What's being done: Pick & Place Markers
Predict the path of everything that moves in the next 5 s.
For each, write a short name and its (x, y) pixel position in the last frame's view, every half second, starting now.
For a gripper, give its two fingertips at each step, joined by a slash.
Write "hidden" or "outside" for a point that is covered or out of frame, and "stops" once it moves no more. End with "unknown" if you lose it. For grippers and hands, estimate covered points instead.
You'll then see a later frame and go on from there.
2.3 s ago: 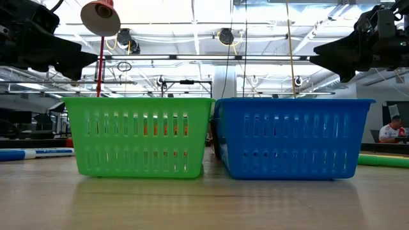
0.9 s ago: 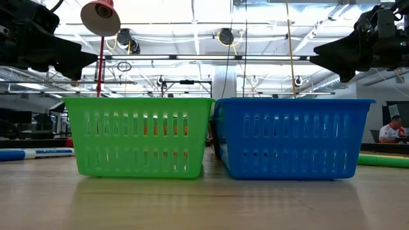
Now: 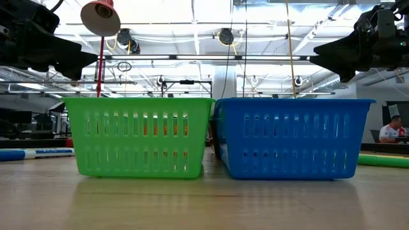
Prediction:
green marker: (382, 160) (382, 160) (382, 160) (382, 160) (382, 160) (382, 160) (382, 161) (385, 148) (390, 126) (339, 90) (288, 54)
robot's right gripper: (313, 66)/(310, 72) (314, 55)/(310, 67) (321, 33)/(314, 48) (350, 61)/(339, 77) (394, 145)/(376, 140) (406, 165)/(386, 158) outside/(396, 174) (407, 182)/(406, 182) (396, 128)/(395, 129) (340, 28)/(338, 30) (283, 52)/(282, 54)

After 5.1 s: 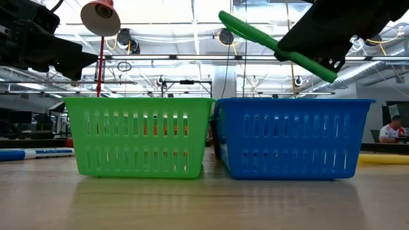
green marker: (277, 47) (279, 92) (280, 137) (281, 164) stops
yellow marker: hidden hidden hidden hidden hidden hidden hidden (404, 17) (390, 6) (287, 55) (294, 142)
robot's right gripper: (280, 51)/(280, 54) (281, 50)/(278, 59) (313, 19)/(297, 38) outside outside outside outside outside outside (278, 50)/(276, 56) (277, 46)/(274, 55)

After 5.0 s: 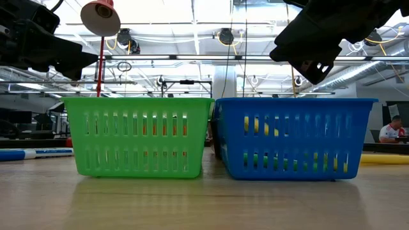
yellow marker: (294, 142) (296, 162) stops
robot's right gripper: (277, 46)/(274, 55) (278, 46)/(274, 55) (279, 47)/(271, 50) (268, 20)/(261, 23) (281, 23)/(272, 25) (354, 83)/(335, 80) (387, 140)/(362, 134) (403, 161)/(378, 154) (404, 166)/(388, 162) (397, 164)/(392, 163) (394, 163)/(390, 162)

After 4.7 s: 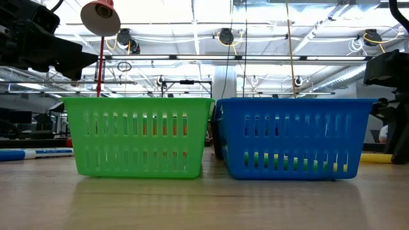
yellow marker: (387, 159) (387, 159) (387, 159) (387, 159) (387, 159) (387, 159) (387, 159) (386, 159) (385, 158) (384, 122) (381, 55)
robot's right gripper: (396, 164)/(393, 163) (393, 163)/(390, 162) (393, 162)/(390, 162) (392, 162)/(389, 161) (392, 162)/(389, 161) (391, 162)/(388, 161) (391, 162)/(388, 161) (389, 160)/(386, 159) (387, 158)/(384, 158) (388, 136)/(384, 136) (394, 20)/(387, 24)

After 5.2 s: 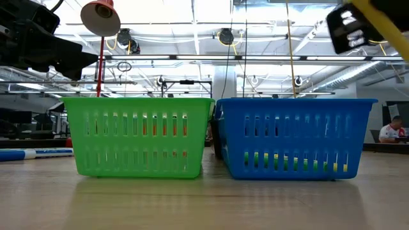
yellow marker: (380, 22) (273, 22) (262, 33) (284, 142) (289, 166) stops
robot's right gripper: (366, 6)/(360, 9) (251, 6)/(249, 10) (252, 26)/(250, 33) (255, 33)/(252, 39) (259, 28)/(250, 41) (301, 7)/(286, 18) (296, 2)/(287, 6) (284, 40)/(280, 38) (277, 53)/(281, 48) (287, 46)/(293, 45) (268, 80)/(269, 78)

